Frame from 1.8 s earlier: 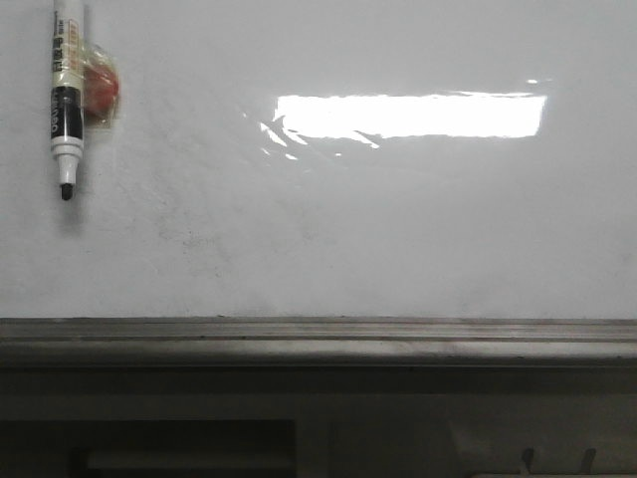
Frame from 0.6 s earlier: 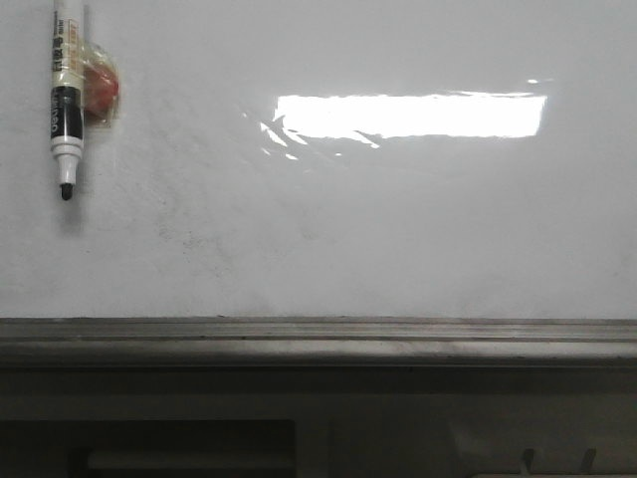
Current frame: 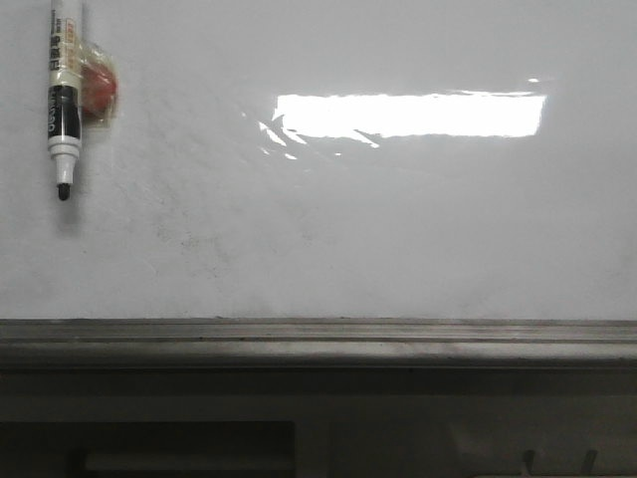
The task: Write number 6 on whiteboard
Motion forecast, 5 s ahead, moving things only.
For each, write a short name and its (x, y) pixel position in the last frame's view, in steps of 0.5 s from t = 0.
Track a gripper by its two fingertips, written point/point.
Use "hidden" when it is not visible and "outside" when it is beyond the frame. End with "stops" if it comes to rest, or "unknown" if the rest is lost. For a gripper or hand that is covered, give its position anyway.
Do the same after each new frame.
whiteboard marker with taped red magnet: (74, 86) (74, 86) (74, 86) (74, 86) (79, 71) (124, 67) (189, 107) (206, 119) (209, 107) (212, 97) (308, 53)
left gripper: outside outside outside (91, 100)/(39, 137) (100, 106)/(66, 123) (125, 122)/(102, 122) (167, 183)/(140, 174) (177, 200)/(150, 190) (181, 186)/(155, 177) (185, 175)/(159, 167) outside
right gripper: outside outside outside outside outside outside (453, 28)/(407, 0) (328, 37)/(290, 0) (290, 52)/(261, 3) (287, 40)/(261, 8) outside

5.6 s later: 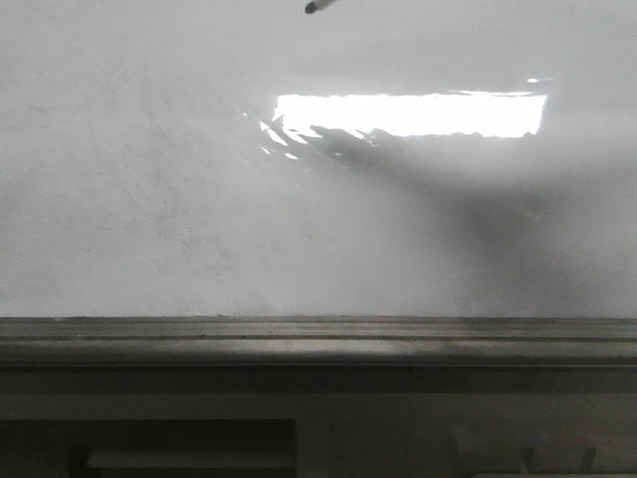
whiteboard marker with taped red magnet: (423, 0) (381, 12) (445, 80) (380, 75) (329, 50) (290, 19) (278, 17) (260, 26) (164, 49) (97, 70) (105, 76)
left gripper: outside outside outside outside outside (305, 55)/(256, 66) (304, 66)/(258, 64) (283, 77)/(244, 77) (190, 92)/(159, 95) (126, 107)/(99, 111) (132, 114)/(102, 118)
right gripper: outside (462, 2)/(434, 0) (542, 56)/(518, 46) (483, 40)/(455, 27) outside outside outside outside outside (626, 78)/(635, 38) (620, 70)/(635, 28)

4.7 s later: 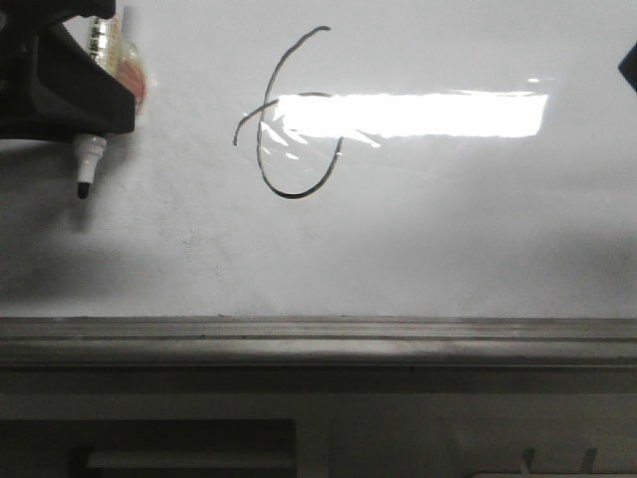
left gripper: (132, 114)/(105, 117) (137, 78)/(71, 93) (143, 26)/(25, 55) outside outside outside outside outside outside outside outside

